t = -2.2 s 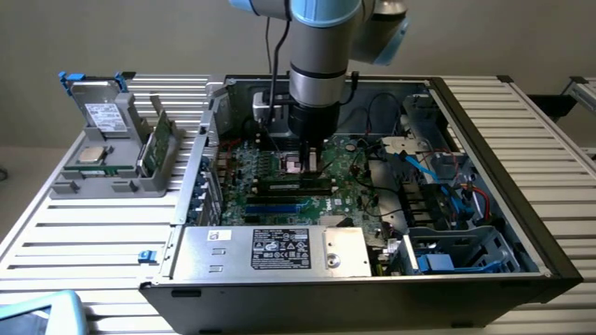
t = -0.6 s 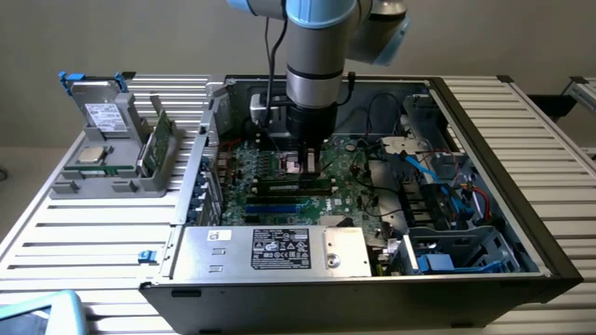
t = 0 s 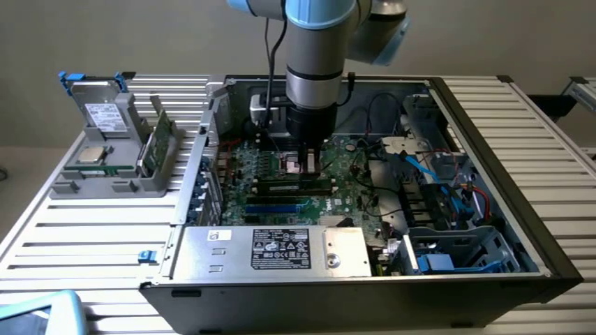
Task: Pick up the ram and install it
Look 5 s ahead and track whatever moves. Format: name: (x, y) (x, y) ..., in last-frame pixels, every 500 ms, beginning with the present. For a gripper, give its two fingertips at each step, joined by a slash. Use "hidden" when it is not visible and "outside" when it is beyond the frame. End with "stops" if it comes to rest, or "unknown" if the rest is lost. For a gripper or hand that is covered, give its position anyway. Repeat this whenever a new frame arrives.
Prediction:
gripper: (306, 184)/(306, 185) (306, 184)/(306, 185) (305, 183)/(306, 186) (305, 180)/(306, 186) (309, 172)/(309, 177) (316, 167)/(316, 172) (316, 166)/(317, 172) (316, 166)/(317, 172) (316, 168)/(316, 170) (319, 169)/(319, 169) (321, 172)/(321, 172)

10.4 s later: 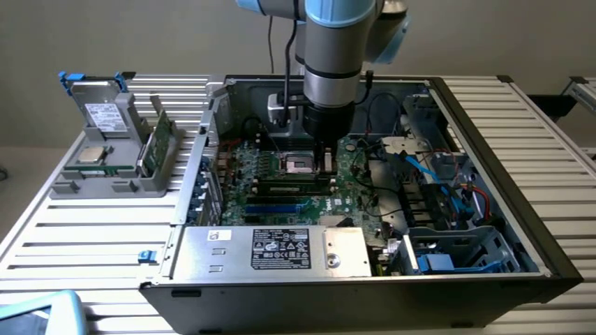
gripper: (321, 183)/(321, 184) (321, 182)/(321, 183) (314, 180)/(314, 180) (302, 180)/(302, 181) (295, 181)/(295, 182) (293, 182)/(293, 182) (292, 182)/(292, 182) (292, 183)/(292, 183) (292, 183)/(292, 184) (292, 182)/(292, 182) (296, 175)/(296, 176)

